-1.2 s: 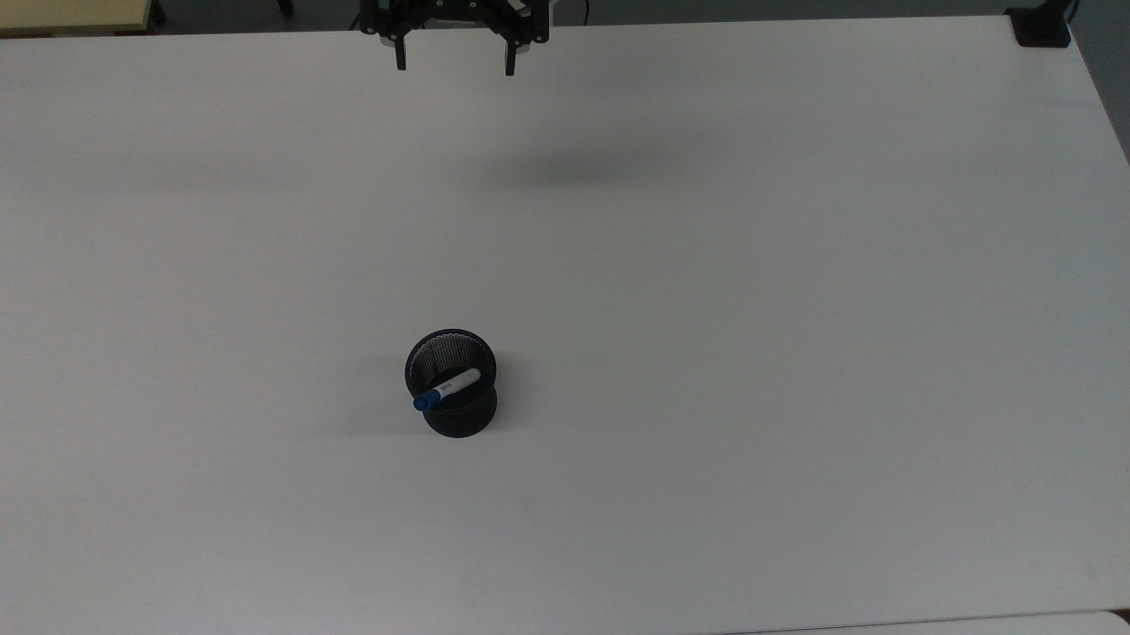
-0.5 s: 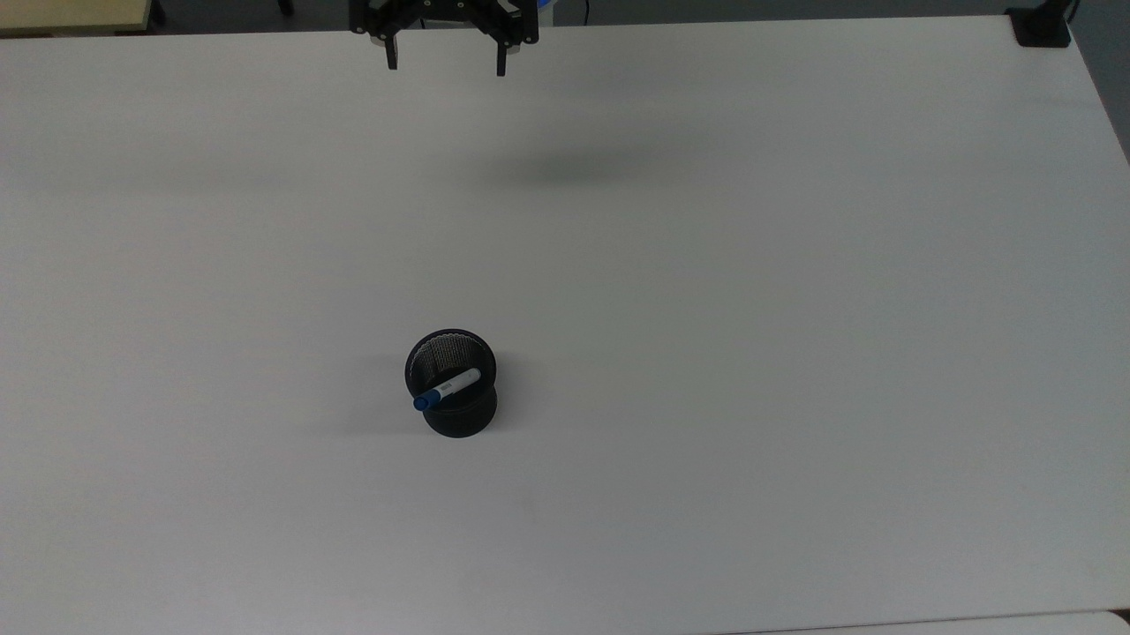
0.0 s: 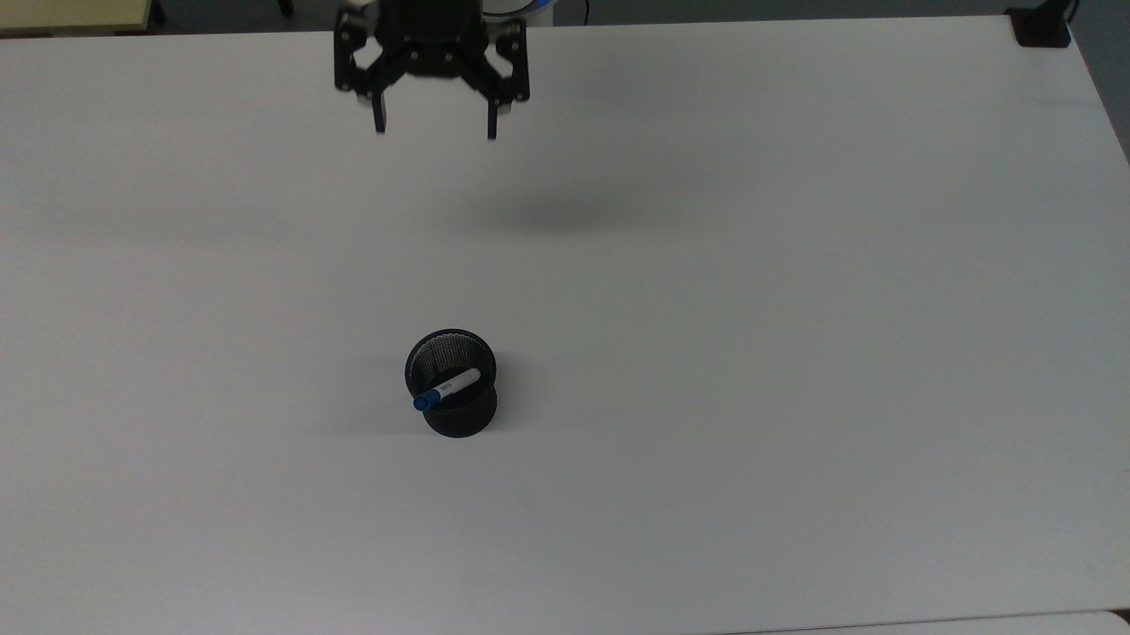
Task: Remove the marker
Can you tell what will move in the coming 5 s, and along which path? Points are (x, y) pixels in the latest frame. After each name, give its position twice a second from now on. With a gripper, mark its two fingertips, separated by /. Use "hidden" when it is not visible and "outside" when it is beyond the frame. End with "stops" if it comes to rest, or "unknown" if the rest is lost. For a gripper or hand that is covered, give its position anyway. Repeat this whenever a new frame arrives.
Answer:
white marker with blue cap: (447, 390) (447, 390) (447, 390) (445, 389) (439, 390) (412, 371) (432, 321) (529, 298) (579, 313) (585, 341) (577, 355)
gripper: (386, 129)/(487, 135) (377, 273)/(475, 280) (383, 353)/(457, 365) (397, 398)/(442, 408) (412, 406)/(430, 410) (392, 400)/(411, 405) (380, 334)/(401, 340) (524, 331)/(544, 334) (560, 361)/(578, 363) (568, 368)/(597, 372) (541, 352)/(628, 362)

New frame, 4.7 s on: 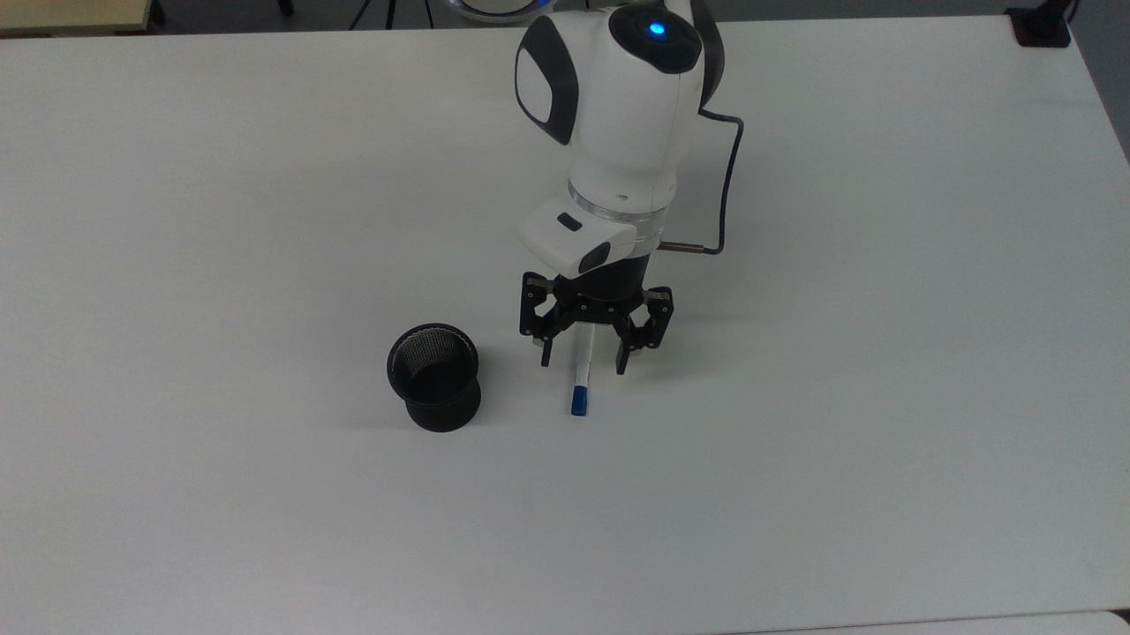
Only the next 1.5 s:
white marker with blue cap: (584, 356) (570, 354) (562, 353) (574, 355)
gripper: (553, 364)/(614, 371) (521, 311)/(609, 326) (455, 185)/(551, 194) (415, 50)/(513, 53)

